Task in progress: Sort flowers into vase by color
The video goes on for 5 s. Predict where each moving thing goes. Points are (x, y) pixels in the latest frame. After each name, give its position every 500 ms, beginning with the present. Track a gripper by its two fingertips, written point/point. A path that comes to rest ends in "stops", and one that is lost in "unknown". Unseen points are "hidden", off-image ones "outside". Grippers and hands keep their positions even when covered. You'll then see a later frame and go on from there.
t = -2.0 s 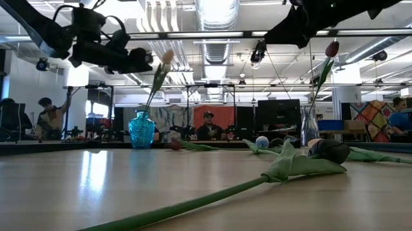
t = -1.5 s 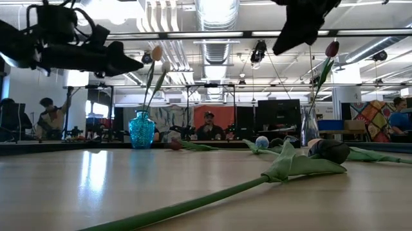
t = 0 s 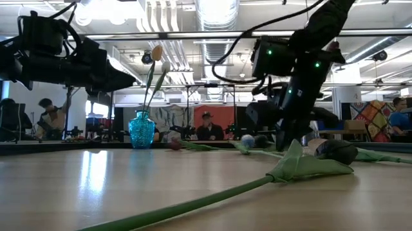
small black tulip: (286, 149) (285, 94) (285, 40) (282, 51) (281, 61) (282, 59) (286, 53) (288, 52) (288, 52) (288, 52) (287, 56)
robot's right gripper: (279, 150)/(280, 150) (271, 74)/(271, 74) (264, 16)/(265, 16) (269, 30)/(269, 30) (270, 50)/(270, 50) (270, 46)/(270, 46) (274, 39)/(274, 39) stops

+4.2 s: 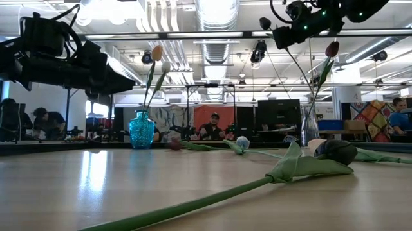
small black tulip: (288, 52) (288, 52) (286, 59) (285, 62) (284, 63) (282, 64) (283, 69) (286, 65) (287, 62) (285, 70) (286, 77)
robot's right gripper: (278, 41)/(278, 41) (276, 39)/(276, 39) (277, 45)/(277, 45) (272, 47)/(272, 47) (272, 50)/(272, 50) (268, 50)/(268, 50) (271, 57)/(272, 57) (273, 49)/(273, 49) (273, 46)/(274, 46) (270, 56)/(270, 56) (276, 67)/(278, 65)

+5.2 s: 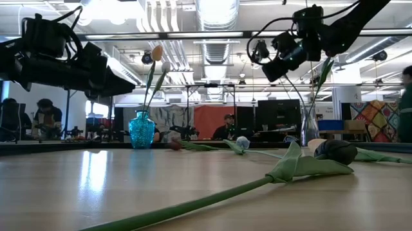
small black tulip: (287, 79) (300, 100) stops
pale blue tulip: (256, 150) (256, 150) (256, 150) (256, 150) (256, 150) (256, 150) (256, 150) (253, 149) (242, 134) (221, 103) (211, 83)
robot's left gripper: (133, 90)/(136, 88) (133, 90)/(136, 88) (133, 90)/(136, 88) (135, 88)/(136, 87) (136, 86)/(136, 86) (137, 96)/(137, 96) (140, 99)/(140, 99) (140, 98)/(140, 98) (141, 94)/(141, 94) (141, 77)/(141, 77) (146, 62)/(144, 59)
robot's right gripper: (276, 69)/(279, 67) (282, 75)/(288, 72) (275, 57)/(282, 55) (260, 51)/(261, 51) (257, 66)/(257, 66) (251, 106)/(256, 107) (236, 137)/(248, 140) (236, 154)/(243, 154) (229, 131)/(229, 131) (197, 89)/(197, 90) (184, 53)/(184, 53)

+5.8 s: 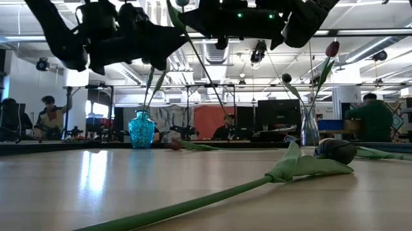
pale blue tulip: (195, 50) (195, 50) (194, 51) (183, 52) (154, 40) (136, 35) (138, 40) (144, 59) (141, 68) (139, 66) (138, 78)
orange tulip: (150, 83) (150, 83) (150, 83) (150, 83) (148, 83) (138, 82) (139, 82) (149, 84) stops
robot's left gripper: (188, 38)/(185, 32) (194, 33)/(192, 29) (194, 31)/(193, 31) (184, 37)/(184, 37) (157, 26)/(157, 26) (138, 28)/(138, 28) (142, 22)/(142, 22) (146, 47)/(146, 47) (145, 52)/(145, 52) (141, 49)/(141, 49) (141, 66)/(141, 66)
robot's right gripper: (181, 17)/(181, 17) (181, 17)/(181, 17) (180, 17)/(182, 21) (188, 22)/(194, 28) (192, 43)/(193, 44) stops

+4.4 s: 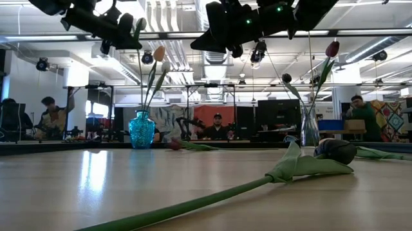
pale blue tulip: (140, 64) (138, 76) (136, 83) (137, 83) (135, 87) (135, 85) (139, 85) (143, 85) (147, 85) stops
robot's left gripper: (142, 48)/(142, 48) (141, 63)/(141, 63) (138, 73)/(139, 72) (138, 71)/(140, 70) (136, 78)/(140, 77) (129, 79)/(133, 78) (122, 80)/(126, 79) (124, 70)/(126, 68) (124, 77)/(125, 75) stops
robot's right gripper: (192, 46)/(193, 46) (192, 46)/(193, 46) (192, 46)/(193, 46) (192, 46)/(193, 46) (192, 46)/(193, 46) (193, 45)/(193, 45) (197, 59)/(198, 59) (207, 105)/(210, 105) (200, 136)/(203, 136) (203, 149)/(206, 149) (207, 147)/(208, 147)

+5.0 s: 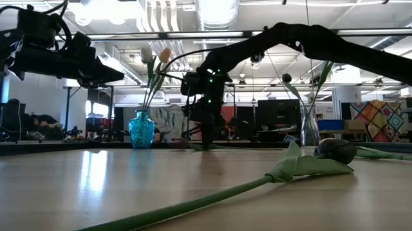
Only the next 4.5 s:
red tulip: (212, 147) (204, 113) (209, 90) (239, 66) (282, 40) (288, 51) (292, 60) (293, 61) (296, 66) (299, 83)
robot's right gripper: (207, 147)/(208, 147) (194, 109)/(194, 109) (193, 91)/(193, 91) (236, 51)/(236, 51) (275, 28)/(276, 28) (282, 39)/(282, 39) (287, 45)/(287, 45) (288, 48)/(288, 48) (291, 54)/(291, 54) (292, 60)/(297, 59)

